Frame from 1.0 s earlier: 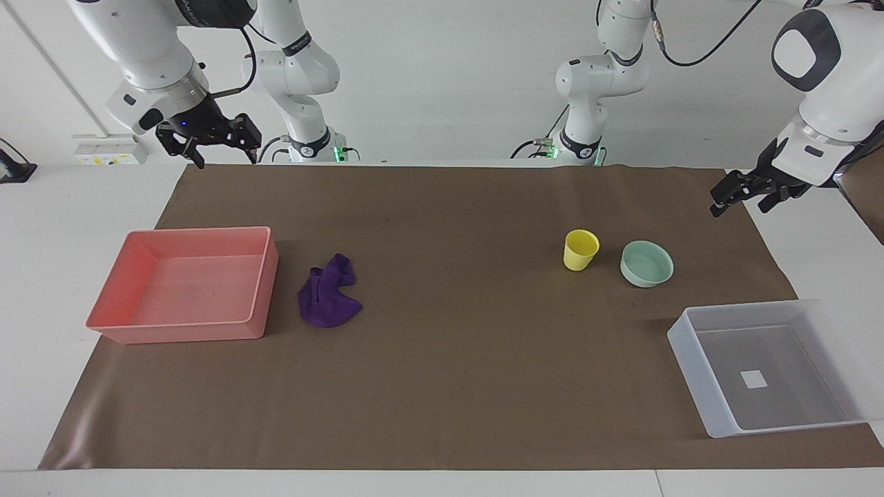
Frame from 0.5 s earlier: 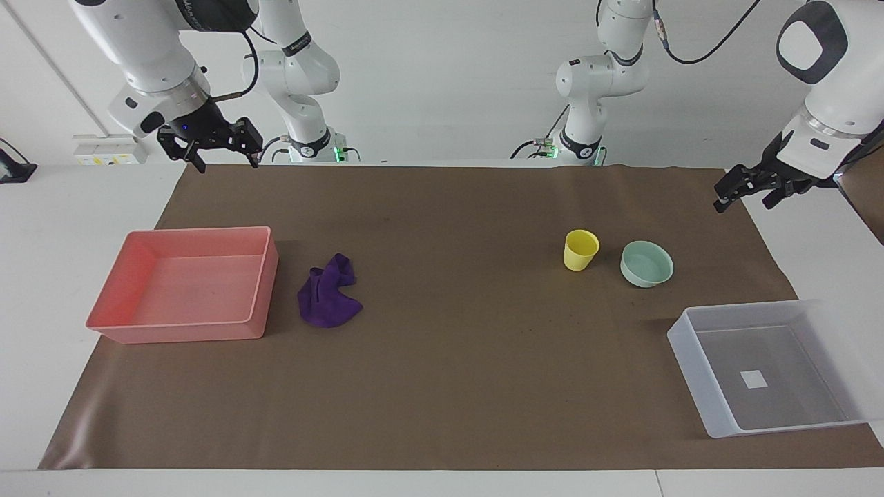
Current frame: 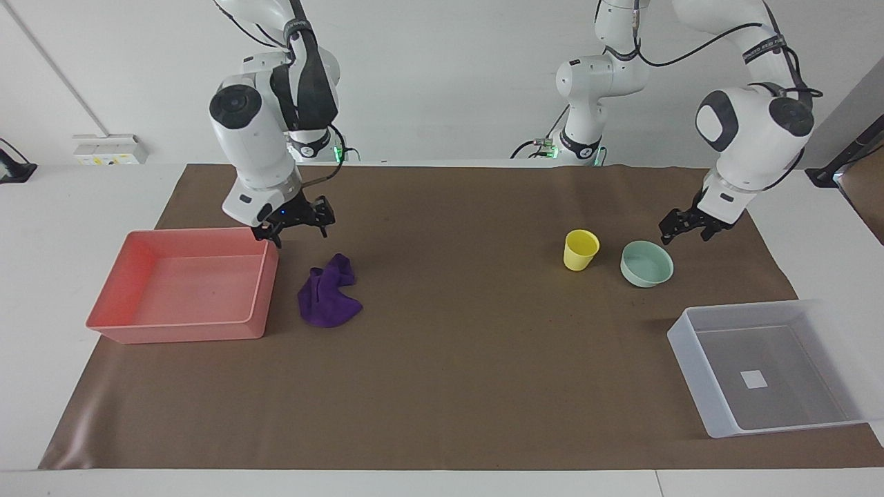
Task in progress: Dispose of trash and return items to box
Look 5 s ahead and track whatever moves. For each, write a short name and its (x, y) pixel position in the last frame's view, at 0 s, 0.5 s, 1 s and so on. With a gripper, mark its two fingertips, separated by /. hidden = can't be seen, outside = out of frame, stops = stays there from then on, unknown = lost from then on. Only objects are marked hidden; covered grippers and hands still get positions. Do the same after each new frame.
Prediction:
purple cloth: (329, 293) (329, 293) (329, 293) (324, 276) (276, 234) (214, 234) (206, 262) (211, 281) stops
pale green bowl: (646, 264) (646, 263) (633, 253) (648, 229) (736, 264) (774, 343) (764, 370) (765, 377) stops
robot's left gripper: (670, 242)/(707, 238) (640, 251)/(670, 247) (649, 251)/(654, 251) (661, 230)/(662, 230) (757, 246)/(759, 245) (798, 342)/(799, 342) (784, 361)/(788, 359) (781, 348)/(812, 333) (664, 246)/(702, 237) (600, 239)/(635, 234) (586, 253)/(608, 248)
robot's right gripper: (279, 243)/(321, 234) (300, 290)/(335, 281) (315, 297)/(328, 295) (318, 281)/(321, 280) (269, 231)/(274, 231) (188, 223)/(193, 223) (193, 261)/(197, 261) (198, 278)/(203, 277) (177, 276)/(213, 272) (181, 250)/(227, 244) (181, 210)/(228, 204)

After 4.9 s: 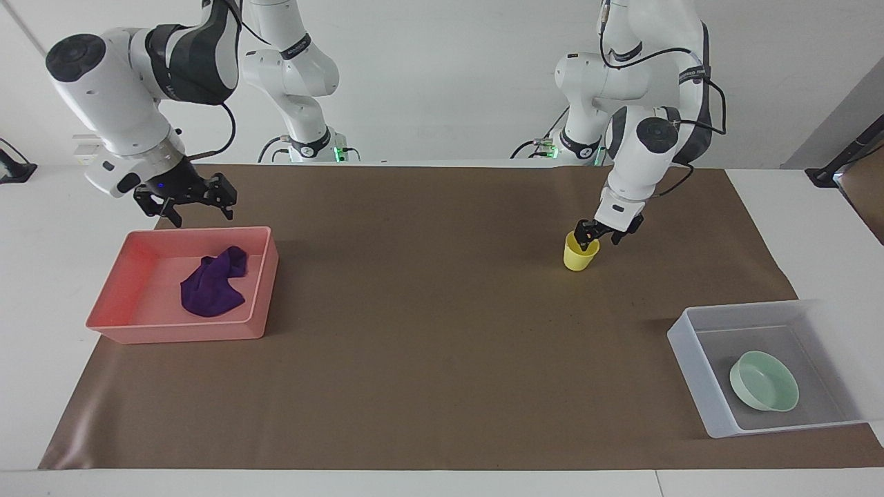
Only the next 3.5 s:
yellow cup: (581, 250) (602, 249) (669, 245) (767, 311) (780, 362) (774, 371) stops
robot's left gripper: (584, 250)/(613, 244) (597, 253)/(598, 253) (677, 238)/(678, 238) (799, 302)/(799, 302) (790, 358)/(791, 357) (773, 351)/(795, 337) (699, 237)/(736, 226) (690, 195)/(732, 189)
robot's right gripper: (181, 221)/(228, 215) (185, 170)/(234, 164) (181, 158)/(231, 150) (189, 164)/(239, 158) (193, 165)/(243, 158) stops

